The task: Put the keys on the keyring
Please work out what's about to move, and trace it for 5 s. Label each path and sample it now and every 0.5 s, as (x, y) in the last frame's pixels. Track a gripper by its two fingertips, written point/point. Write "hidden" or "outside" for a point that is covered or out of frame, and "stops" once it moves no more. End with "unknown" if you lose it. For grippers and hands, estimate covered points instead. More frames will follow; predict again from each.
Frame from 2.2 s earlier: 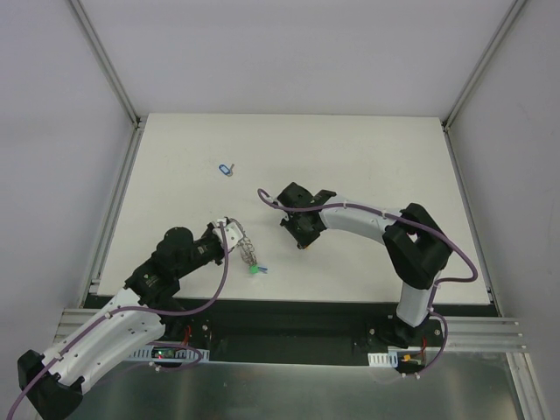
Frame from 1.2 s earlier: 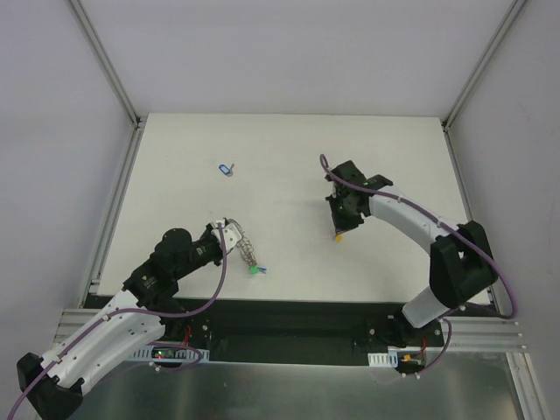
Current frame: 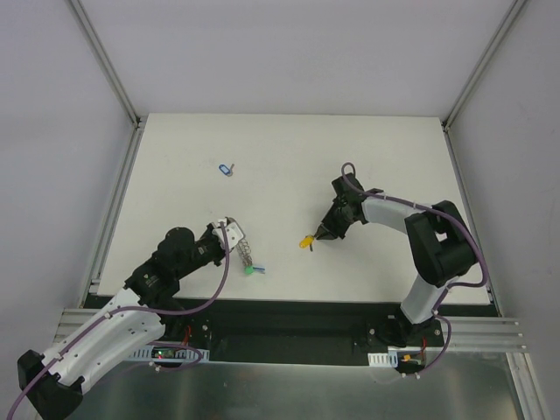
key with yellow tag: (307, 242) (307, 242) (306, 242) (306, 242) (306, 242) (301, 244) (295, 247) stops
robot's right gripper: (316, 235)/(318, 237) (318, 222)/(329, 226) (314, 234)/(321, 224) (318, 241)/(322, 231) (315, 238)/(318, 230) (311, 240)/(314, 229) (304, 248)/(307, 237) (307, 234)/(312, 227) (300, 234)/(303, 227) (295, 242)/(297, 236) (296, 244)/(299, 238)

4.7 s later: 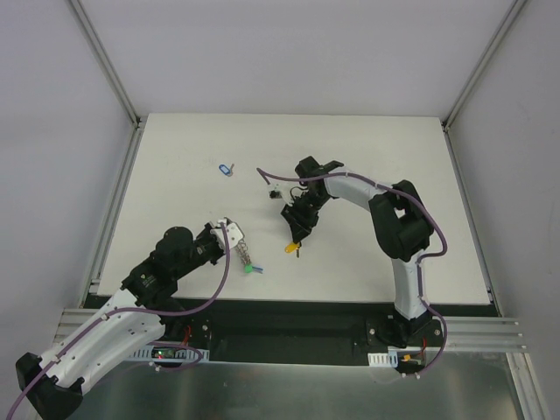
metal disc keyring with small rings: (239, 241) (239, 241) (238, 241) (239, 240) (242, 239) (277, 224) (300, 217) (304, 224) (308, 223) stops
key with yellow tag: (294, 248) (293, 250) (292, 252) (293, 249) (301, 237) (309, 215) (324, 206) (319, 215) stops
key with green tag: (249, 269) (249, 269) (249, 269) (250, 269) (253, 269) (283, 258) (291, 251) (288, 257) (300, 258) stops
robot's left gripper: (235, 231)/(235, 232) (235, 231)/(236, 231) (236, 231)/(236, 232) (235, 230)/(236, 231) (244, 228)/(244, 229) (277, 212)/(277, 212) (302, 204)/(302, 205) (308, 210)/(308, 211) (312, 208)/(312, 209) stops
robot's right gripper: (295, 242)/(297, 236) (298, 245)/(300, 241) (300, 251)/(302, 248) (301, 251)/(301, 251) (301, 235)/(301, 235) (317, 207)/(317, 207) (327, 200)/(327, 200) (322, 208)/(322, 208) (321, 210)/(321, 210) (326, 209)/(326, 209) (326, 209)/(326, 209)

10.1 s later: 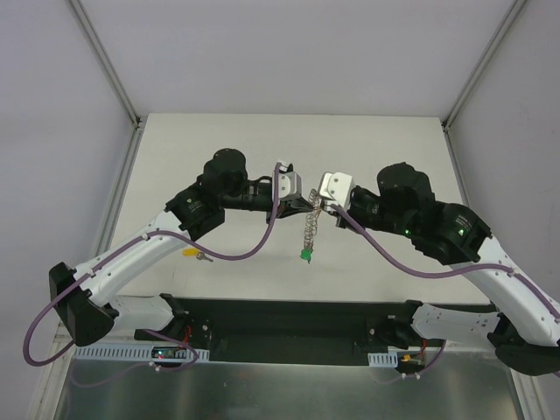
metal disc keyring with small rings: (312, 220) (312, 222) (312, 223) (312, 222) (312, 224) (313, 226) (315, 227) (315, 226) (313, 224) (311, 222) (320, 229)
key with yellow tag: (318, 213) (325, 218) (322, 218) (320, 218) (322, 219) (321, 220) (323, 221) (321, 220) (319, 218) (317, 218) (326, 222)
key with green tag: (306, 255) (306, 259) (309, 260) (309, 258) (307, 261) (308, 263) (310, 263) (309, 262) (307, 261) (313, 259) (321, 262)
robot's left gripper: (315, 208)/(315, 208) (314, 208)/(314, 209) (315, 209)/(315, 210) (315, 209)/(315, 210) (315, 211)/(315, 212) (315, 212)/(315, 213) (318, 215)/(318, 216) (318, 212)/(318, 213) (317, 208)/(317, 209) (313, 205)/(313, 206) (302, 197)/(307, 212)

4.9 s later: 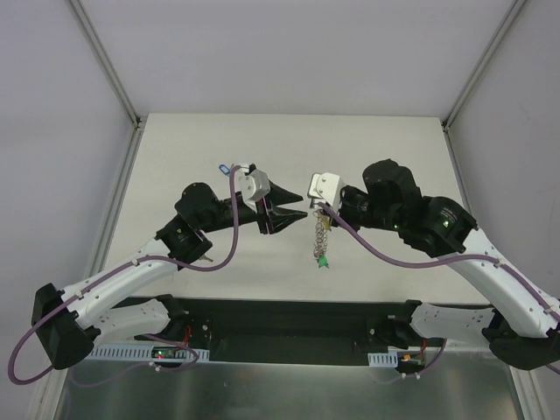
metal disc keyring with small rings: (321, 228) (316, 230) (313, 234) (312, 236) (306, 230) (292, 236) (280, 241) stops
key with yellow tag: (326, 221) (325, 223) (324, 224) (323, 223) (315, 219) (294, 228) (272, 250) (267, 255) (268, 256) stops
key with green tag: (323, 262) (307, 260) (294, 259) (291, 260) (289, 254) (303, 264) (285, 272) stops
robot's left gripper: (303, 198)/(307, 212) (306, 195)/(307, 211) (314, 210)/(312, 222) (314, 215)/(314, 215) (310, 207)/(310, 208) (306, 200)/(306, 201) (284, 207)/(290, 217) (234, 229)/(248, 232) (219, 250)/(233, 248) (217, 255)/(232, 253) (221, 255)/(235, 254)
robot's right gripper: (321, 210)/(321, 210) (319, 213)/(319, 213) (319, 214)/(319, 214) (319, 214)/(319, 214) (323, 215)/(323, 215) (321, 217)/(321, 215) (321, 225)/(335, 208) (290, 249)/(300, 232) (256, 260)/(263, 244) (259, 258)/(264, 246) (262, 256)/(267, 245)

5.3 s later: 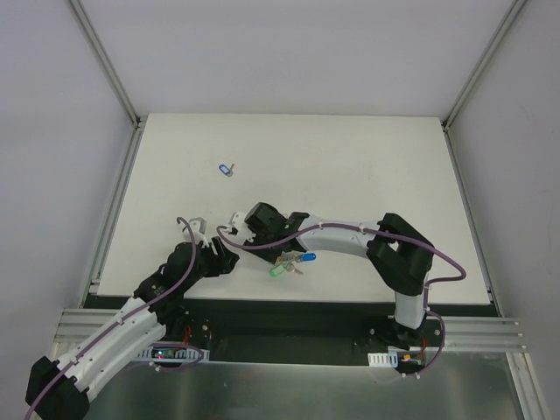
metal disc keyring with small rings: (282, 239) (284, 238) (286, 235) (288, 231) (287, 232) (287, 232) (287, 232) (288, 231) (292, 228) (295, 224) (294, 223)
key with yellow tag: (275, 255) (277, 255) hidden hidden (280, 246) (281, 247) (282, 247) (284, 245) (289, 239) (292, 235) (296, 233)
key with green tag: (284, 270) (287, 267) (289, 266) (289, 264) (289, 263) (289, 263) (289, 263) (290, 263) (294, 260) stops
robot's left gripper: (223, 256)/(237, 255) (226, 255)/(240, 254) (230, 253)/(243, 253) (239, 249)/(252, 253) (241, 249)/(254, 253) (241, 250)/(255, 253) (242, 250)/(255, 254) (243, 244)/(256, 250) (252, 234)/(263, 241) (267, 231)/(275, 242) (276, 227)/(283, 240)
robot's right gripper: (265, 256)/(270, 244) (268, 256)/(271, 247) (268, 240)/(268, 240) (271, 242)/(273, 237) (278, 249)/(282, 242) (275, 248)/(281, 238) (278, 247)/(279, 244) (282, 244)/(282, 244) (282, 234)/(282, 234) (286, 228)/(286, 228) (290, 223)/(290, 223)

